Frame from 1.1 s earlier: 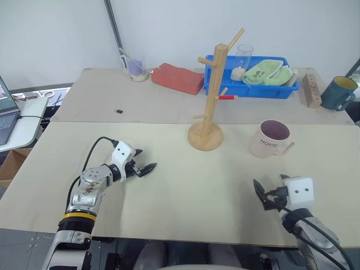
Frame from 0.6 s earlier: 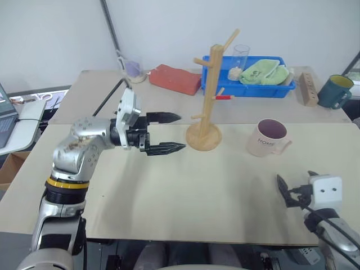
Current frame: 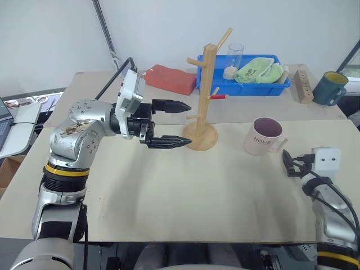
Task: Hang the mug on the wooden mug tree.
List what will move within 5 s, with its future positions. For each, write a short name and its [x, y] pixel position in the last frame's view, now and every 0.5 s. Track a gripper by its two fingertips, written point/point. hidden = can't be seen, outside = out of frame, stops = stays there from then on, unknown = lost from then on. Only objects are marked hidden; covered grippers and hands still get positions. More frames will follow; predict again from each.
pink HOME mug: [265, 136] [259, 134] [257, 134] [255, 133] [256, 135] [256, 137] [254, 137] [250, 137] [246, 137] [247, 135] [239, 131]
left gripper: [191, 109]/[192, 141] [188, 106]/[191, 138] [187, 108]/[190, 139] [187, 107]/[190, 139] [186, 107]/[189, 139] [186, 107]/[189, 139] [185, 107]/[189, 138] [184, 107]/[187, 138] [183, 107]/[186, 138] [182, 107]/[186, 138] [170, 102]/[176, 131]
right gripper: [283, 150]/[313, 150] [271, 146]/[299, 145] [267, 144]/[292, 143] [264, 142]/[285, 142] [266, 142]/[286, 140] [268, 141]/[288, 137] [266, 140]/[287, 135] [262, 138]/[275, 133] [258, 136]/[263, 131] [260, 132]/[262, 129] [253, 121]/[254, 117]

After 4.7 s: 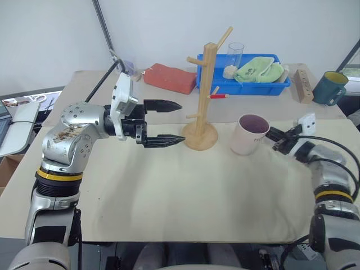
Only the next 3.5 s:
pink HOME mug: [250, 134] [232, 129] [228, 122] [225, 119] [221, 118] [217, 117] [213, 117] [209, 118]
left gripper: [182, 107]/[186, 138] [163, 98]/[169, 126] [159, 100]/[166, 127] [157, 101]/[164, 127] [157, 101]/[163, 128] stops
right gripper: [263, 131]/[265, 127] [246, 114]/[247, 111] [242, 107]/[243, 104] [238, 103]/[239, 100] [233, 102]/[235, 99] [229, 102]/[231, 96] [227, 109]/[234, 94] [226, 116]/[237, 92]

